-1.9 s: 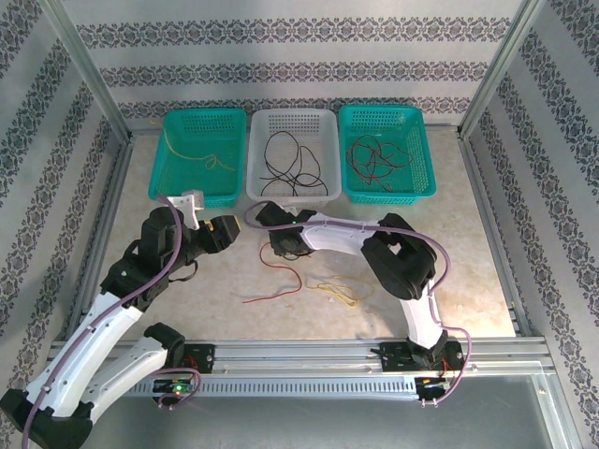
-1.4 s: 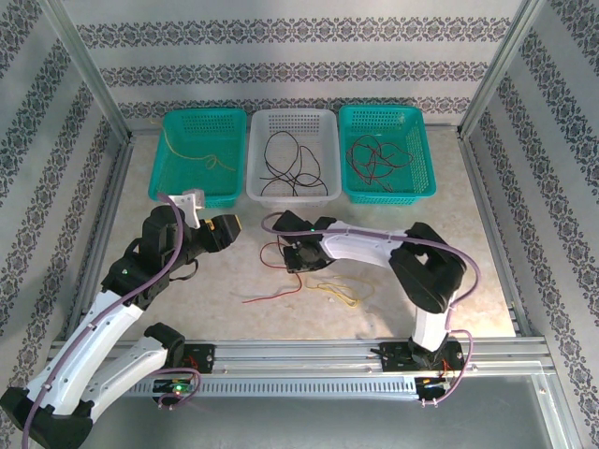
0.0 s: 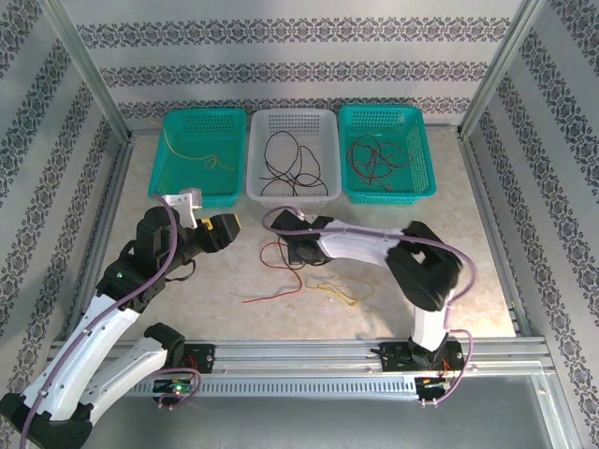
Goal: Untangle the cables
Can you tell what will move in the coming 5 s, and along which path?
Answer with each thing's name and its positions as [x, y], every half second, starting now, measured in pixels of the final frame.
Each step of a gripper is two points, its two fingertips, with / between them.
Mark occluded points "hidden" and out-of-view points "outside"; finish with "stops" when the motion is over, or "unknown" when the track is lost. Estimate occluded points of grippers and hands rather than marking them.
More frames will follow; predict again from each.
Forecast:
black cable: [298, 255] [301, 234] [295, 228] [290, 224] [293, 214] [296, 203] [297, 198] [295, 201] [296, 197] [282, 177] [283, 137]
red cable: [279, 269] [281, 251] [276, 245] [272, 246] [286, 258] [300, 270] [309, 277] stops
robot's left gripper: [218, 221]/[237, 219] [247, 228]/[264, 223] [259, 222]/[273, 217] [273, 210]/[276, 209] [278, 206]/[278, 206] [281, 189]/[281, 189] [283, 176]/[283, 176] [284, 179]/[284, 179] [281, 178]/[281, 178] [241, 160]/[241, 160] [257, 116]/[257, 116]
robot's right gripper: [306, 253]/[306, 253] [315, 234]/[315, 234] [305, 225]/[305, 225] [300, 226]/[300, 226] [292, 223]/[310, 220] [322, 215]/[338, 219] [335, 208]/[350, 213] [310, 195]/[323, 200] [321, 195]/[321, 195] [348, 200]/[348, 200] [356, 212]/[369, 221]

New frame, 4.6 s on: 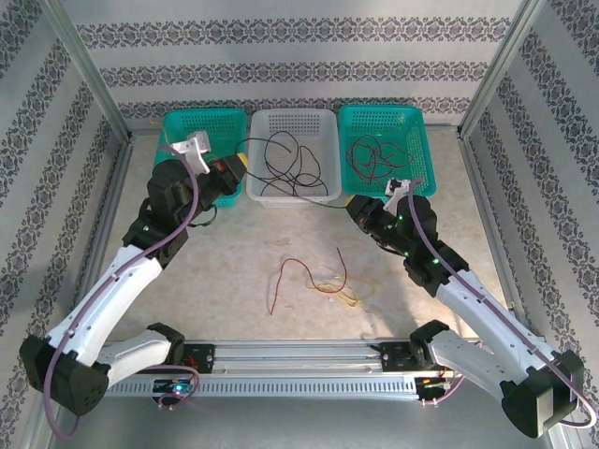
black cable: [279, 172] [284, 128] [289, 147] [285, 175] stops
red cable: [309, 277] [309, 277] [309, 277] [309, 277] [309, 277] [309, 274] [310, 258] [311, 242] [312, 228] [316, 220] [306, 214]
robot's left gripper: [243, 157]/[243, 157] [261, 106]/[261, 106] [270, 124]/[282, 121] [262, 139]/[279, 136] [240, 198]/[253, 198] [240, 205]/[253, 205] [240, 205]/[254, 206] [258, 199]/[271, 203] [313, 208]/[324, 221] [324, 218]/[330, 228] [330, 213]/[330, 213]
robot's right gripper: [347, 200]/[348, 202] [359, 217]/[372, 225] [366, 230]/[380, 237] [351, 245]/[365, 247] [338, 262]/[350, 262] [336, 262]/[345, 262] [338, 260]/[338, 260] [338, 208]/[338, 208] [335, 184]/[335, 184] [332, 172]/[332, 172] [335, 172]/[335, 172]

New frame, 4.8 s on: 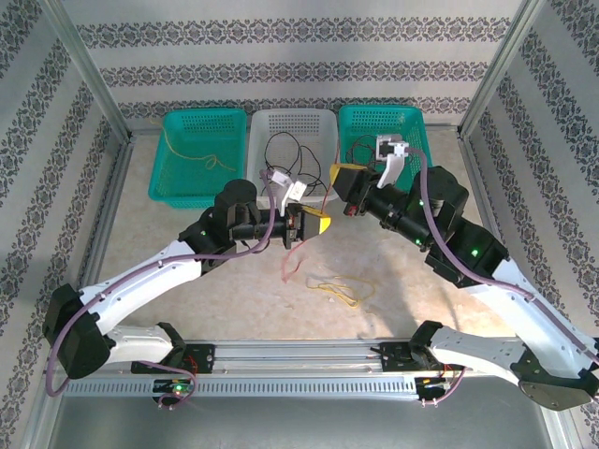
red cable: [314, 220] [294, 205] [280, 184] [274, 174] [278, 178] [283, 183] [319, 181] [359, 130] [368, 129] [370, 144] [372, 160]
robot's left gripper: [329, 220]/[329, 220] [329, 206]/[329, 206] [307, 169]/[307, 169] [300, 166]/[300, 166] [285, 158]/[286, 158] [293, 184]/[293, 184] [290, 193]/[297, 189] [284, 196]/[292, 193] [277, 201]/[287, 200] [271, 204]/[283, 204] [267, 205]/[281, 204]
robot's right gripper: [332, 168]/[332, 168] [335, 174]/[351, 172] [300, 224]/[321, 216] [275, 235]/[283, 230] [309, 211]/[309, 211] [331, 204]/[331, 204] [337, 198]/[337, 198] [376, 142]/[376, 142] [400, 108]/[400, 108] [387, 127]/[404, 131] [348, 234]/[367, 235]

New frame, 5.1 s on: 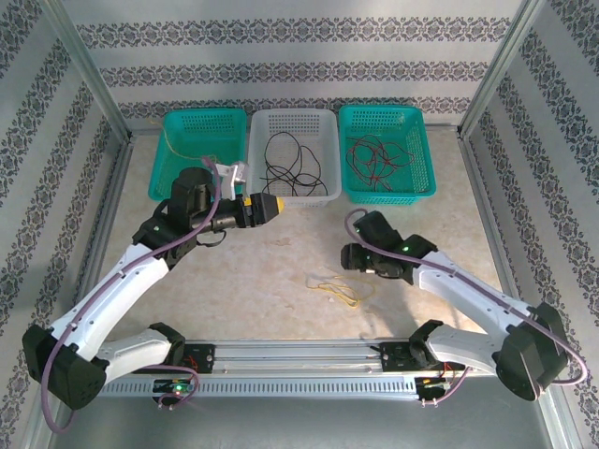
yellow cable: [343, 290] [342, 290] [342, 290] [342, 290] [336, 287] [327, 248] [322, 227] [317, 228] [314, 229] [309, 231] [301, 220]
robot's left gripper: [267, 205]/[282, 204] [266, 210]/[280, 208] [266, 210]/[280, 208] [266, 210]/[280, 208] [266, 210]/[280, 209] [276, 213]/[289, 210] [297, 214]/[311, 210] [310, 213]/[316, 211] [314, 210]/[314, 210] [312, 213]/[313, 213] [285, 202]/[285, 202]
robot's right gripper: [347, 256]/[366, 257] [341, 289]/[353, 288] [339, 279]/[349, 277] [336, 274]/[352, 271] [346, 269]/[346, 269] [340, 228]/[340, 228] [338, 201]/[338, 201] [332, 200]/[332, 200] [326, 207]/[347, 205] [321, 219]/[329, 217] [364, 199]/[364, 199]

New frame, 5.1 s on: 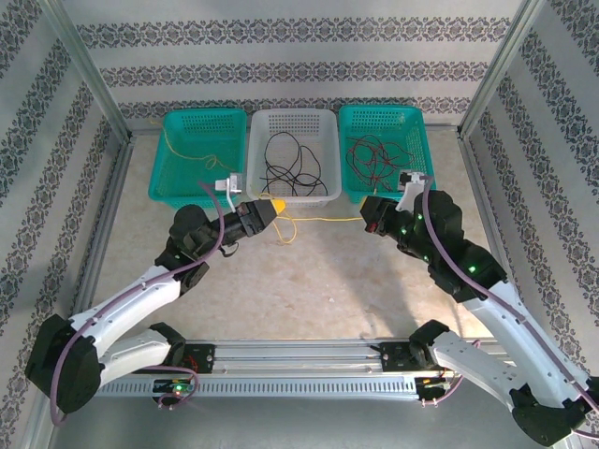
yellow cable: [299, 217] [314, 217] [306, 227] [299, 236] [299, 242] [303, 246] [308, 249] [312, 247] [315, 241] [290, 219] [223, 174]
robot's left gripper: [283, 202]/[283, 202] [275, 203]/[284, 200] [269, 215]/[286, 227] [276, 204]/[295, 213] [270, 219]/[290, 227] [280, 220]/[296, 247] [293, 241]/[299, 268] [300, 251]/[304, 263] [302, 251]/[302, 252] [276, 204]/[276, 205] [200, 171]/[200, 171]
robot's right gripper: [364, 199]/[364, 199] [365, 198]/[365, 198] [359, 192]/[359, 192] [338, 197]/[338, 197] [331, 199]/[331, 198] [328, 208]/[328, 208] [330, 204]/[330, 204] [333, 193]/[333, 193] [343, 190]/[343, 190] [344, 206]/[344, 206] [345, 213]/[356, 214]

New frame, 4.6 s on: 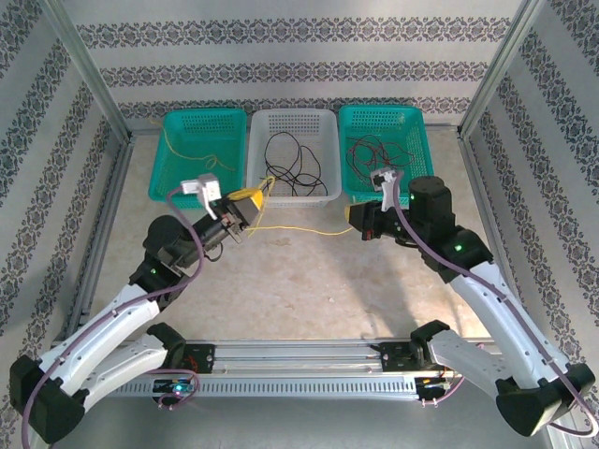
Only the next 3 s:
yellow cable: [284, 214] [211, 165] [178, 123] [192, 143] [206, 163] stops
robot's left gripper: [260, 191]/[260, 192] [177, 164]/[178, 164] [147, 129]/[147, 129] [172, 145]/[192, 128] [159, 147]/[192, 131] [161, 227]/[196, 219] [167, 213]/[200, 209]
robot's right gripper: [346, 209]/[346, 209] [347, 212]/[366, 215] [350, 216]/[372, 216] [369, 222]/[393, 222] [374, 207]/[410, 209] [408, 230]/[445, 242] [429, 227]/[462, 243]

